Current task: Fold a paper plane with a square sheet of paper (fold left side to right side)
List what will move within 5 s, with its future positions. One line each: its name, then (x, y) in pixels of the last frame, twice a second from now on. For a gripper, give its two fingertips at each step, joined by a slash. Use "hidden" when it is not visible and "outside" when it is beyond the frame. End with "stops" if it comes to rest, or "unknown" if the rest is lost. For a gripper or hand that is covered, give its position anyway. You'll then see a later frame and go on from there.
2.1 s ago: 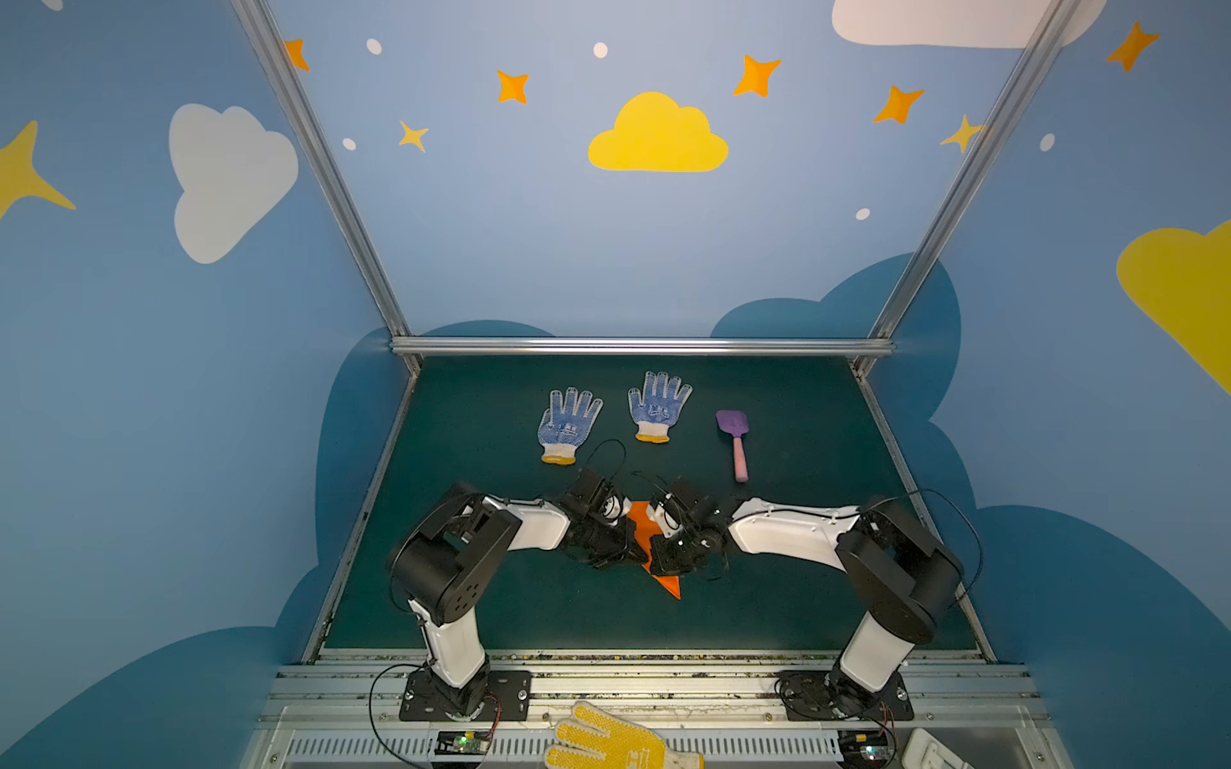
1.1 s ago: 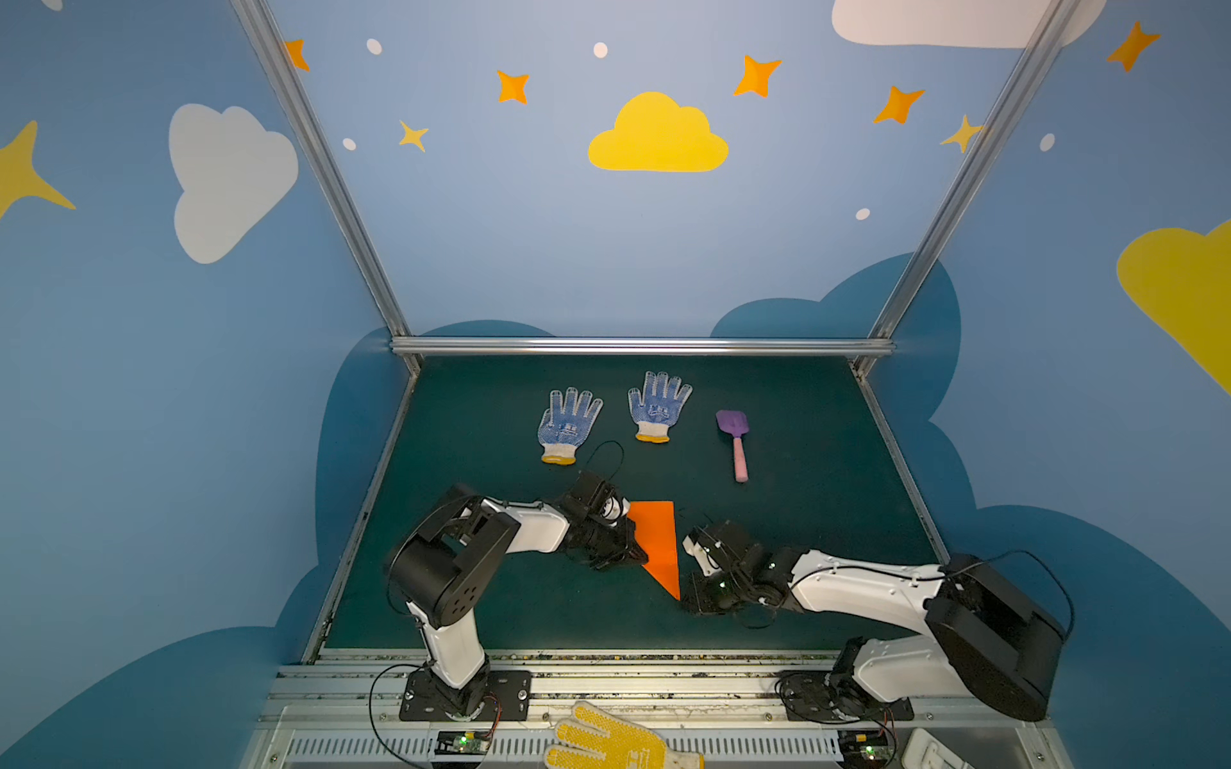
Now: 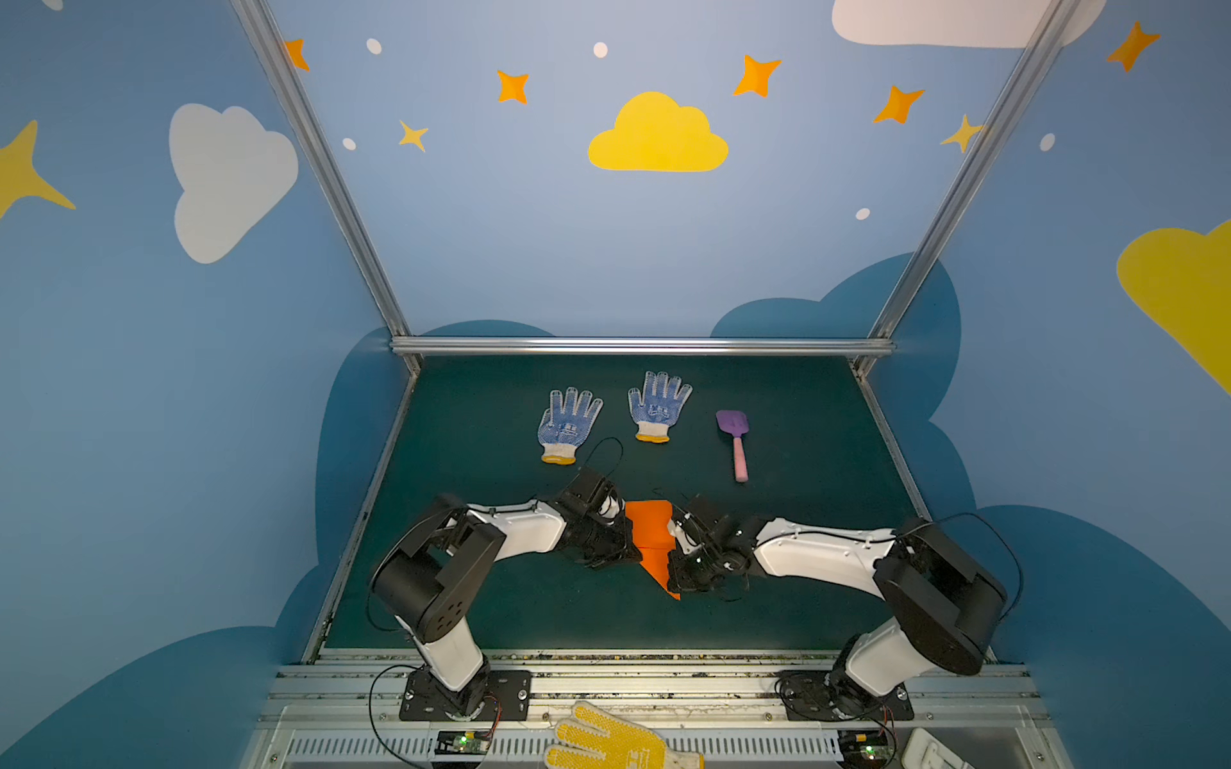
robot's left gripper: (642, 559)/(642, 559) (662, 578)/(662, 578) (654, 572)/(654, 572) (635, 560)/(635, 560) (621, 547)/(621, 547) (609, 547)/(610, 546) (641, 548)/(641, 548) (637, 554)/(637, 554) (625, 544)/(625, 544) (610, 539)/(617, 536) (618, 553)/(633, 546)
robot's right gripper: (670, 587)/(670, 587) (669, 587)/(669, 587) (669, 587)/(669, 587) (669, 587)/(669, 587) (669, 587)/(669, 587) (667, 583)/(667, 583) (660, 572)/(660, 572) (665, 580)/(665, 580) (665, 579)/(665, 579) (663, 556)/(663, 556) (670, 553)/(670, 553)

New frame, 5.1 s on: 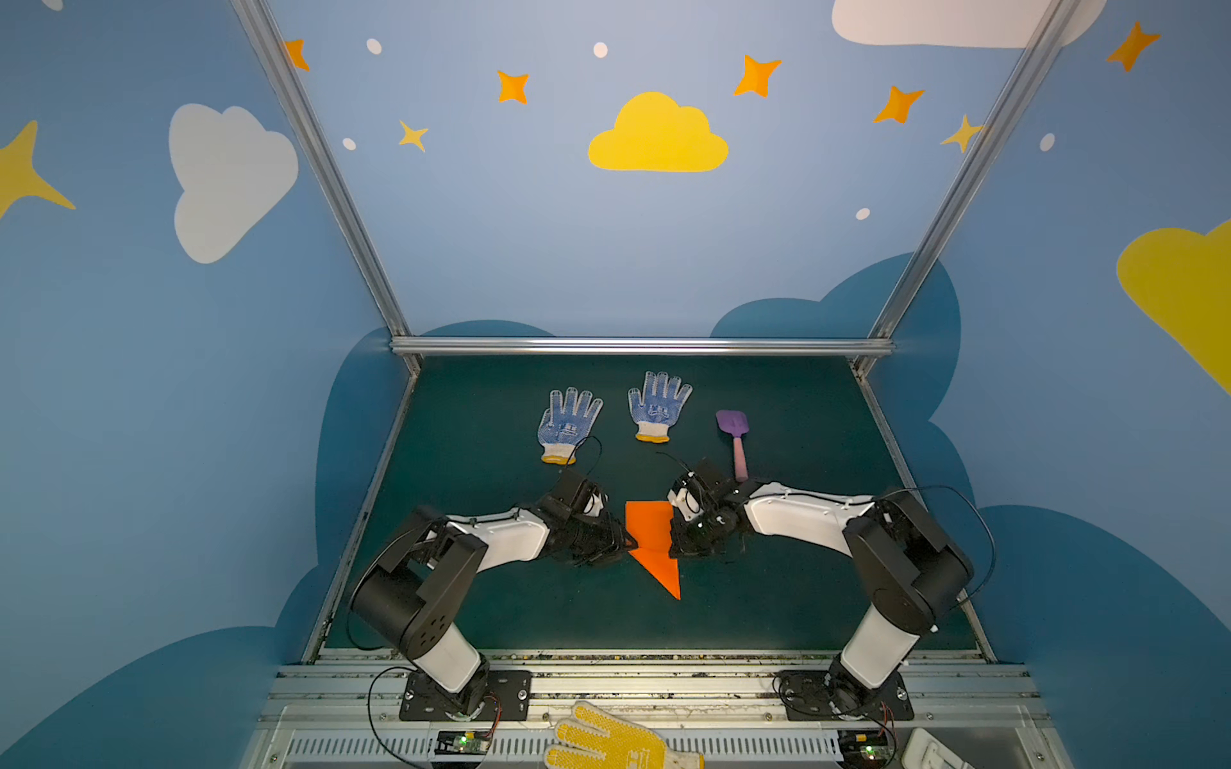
robot's right gripper: (671, 554)/(671, 554) (672, 554)/(672, 554) (672, 554)/(672, 554) (673, 553)/(673, 553) (657, 572)/(673, 565) (650, 590)/(667, 579) (651, 585)/(663, 577) stops

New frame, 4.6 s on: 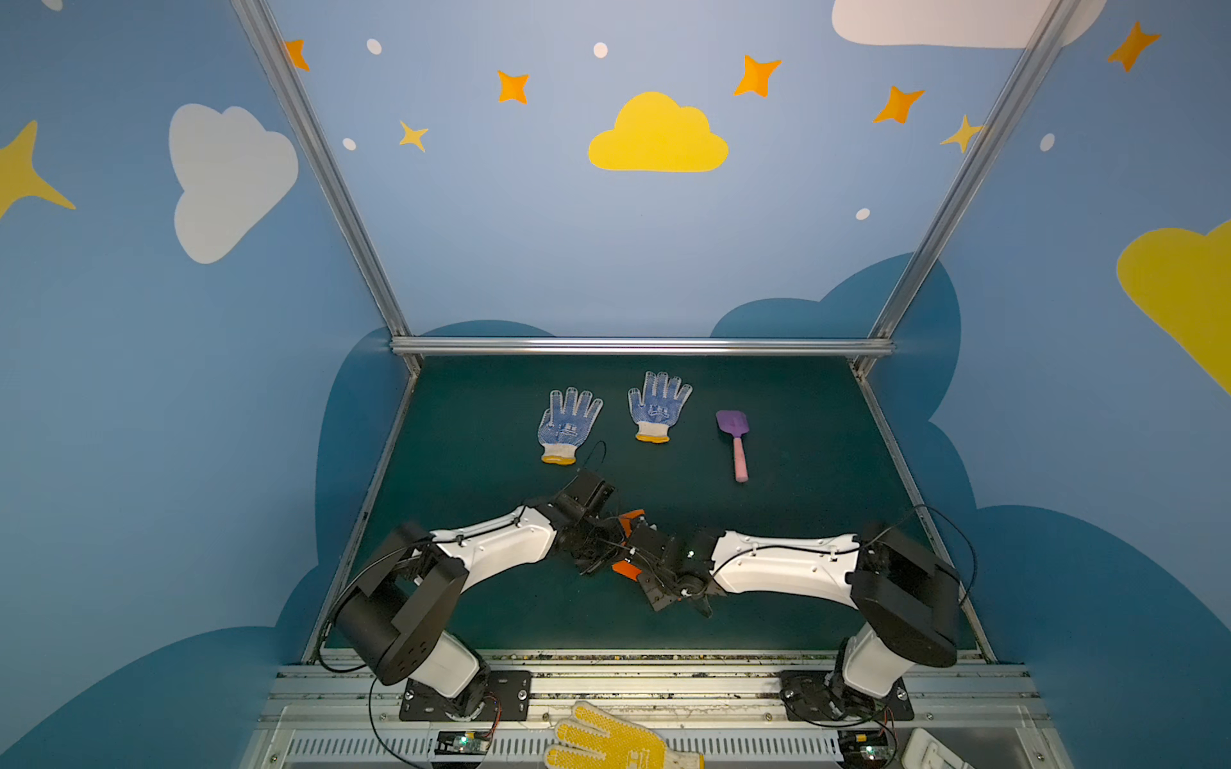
robot's left gripper: (627, 556)/(627, 556) (623, 558)/(630, 554) (605, 535)/(628, 522) (610, 533)/(612, 532) (632, 547)/(632, 547) (644, 543)/(644, 543) (644, 546)/(644, 546) (644, 549)/(644, 549) (643, 551)/(643, 551) (650, 545)/(650, 545) (663, 556)/(663, 556)

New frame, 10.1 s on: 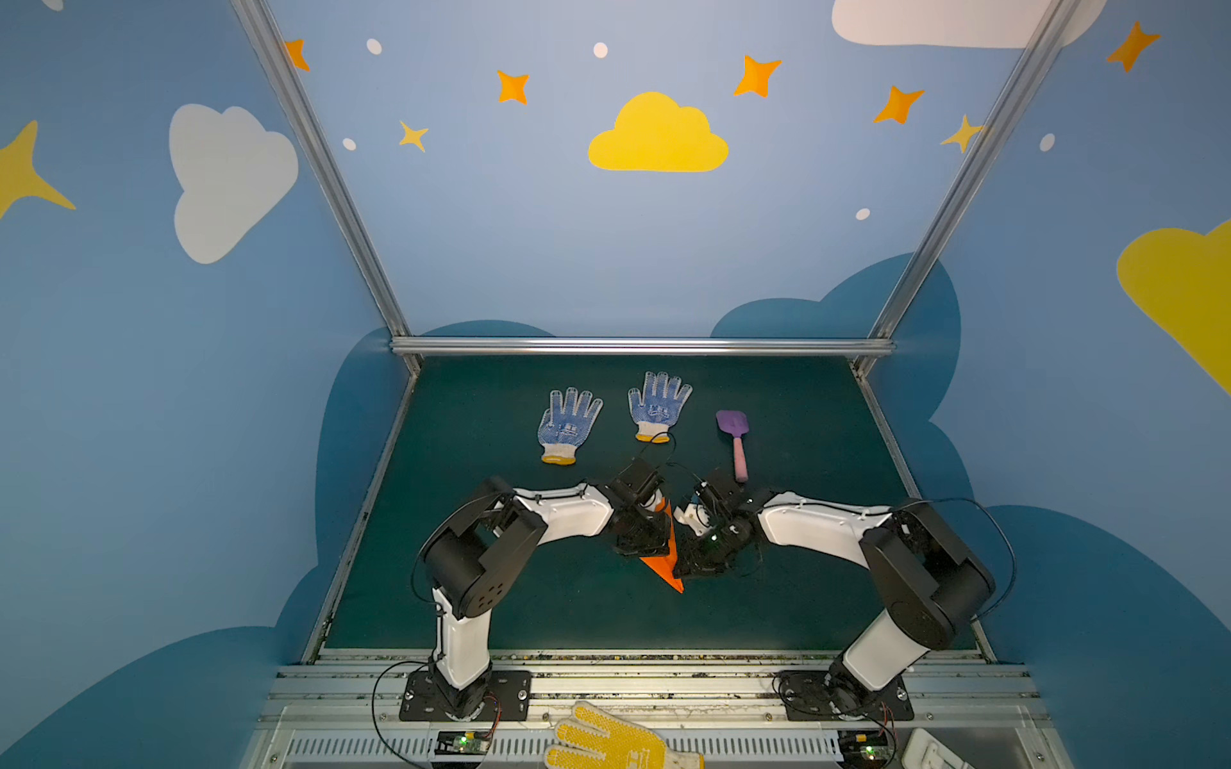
robot's left gripper: (668, 552)/(668, 552) (667, 552)/(667, 552) (667, 552)/(667, 552) (667, 552)/(667, 552) (667, 552)/(667, 552) (665, 549)/(665, 549) (665, 549)/(665, 549) (665, 549)/(665, 549) (649, 532)/(649, 532) (621, 490)/(621, 490) (659, 526)/(659, 526)
robot's right gripper: (675, 575)/(682, 575) (672, 566)/(672, 566) (671, 569)/(671, 569) (672, 574)/(672, 574) (675, 582)/(675, 582) (682, 592)/(683, 592) (696, 599)/(696, 599) (676, 578)/(676, 578) stops

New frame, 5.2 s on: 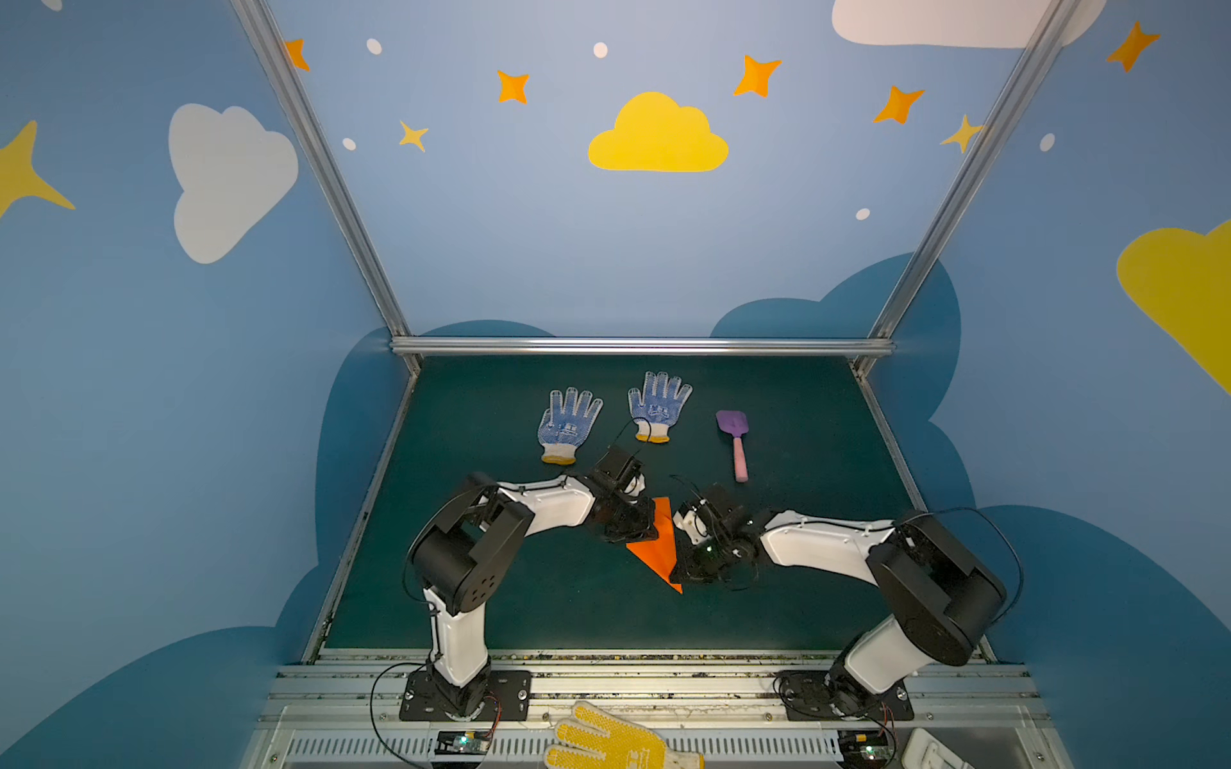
robot's left gripper: (658, 535)/(658, 535) (644, 511)/(644, 511) (632, 497)/(632, 497) (621, 478)/(621, 478) (657, 515)/(657, 515) (657, 537)/(657, 537) (633, 505)/(633, 505) (650, 506)/(650, 506) (661, 544)/(661, 544) (664, 536)/(664, 536) (660, 532)/(661, 532)
robot's right gripper: (672, 580)/(672, 580) (672, 581)/(672, 581) (672, 581)/(672, 581) (672, 582)/(672, 582) (671, 582)/(671, 582) (671, 582)/(671, 582) (671, 581)/(671, 581) (671, 582)/(671, 582) (671, 582)/(671, 582) (673, 582)/(673, 582) (690, 598)/(702, 601)

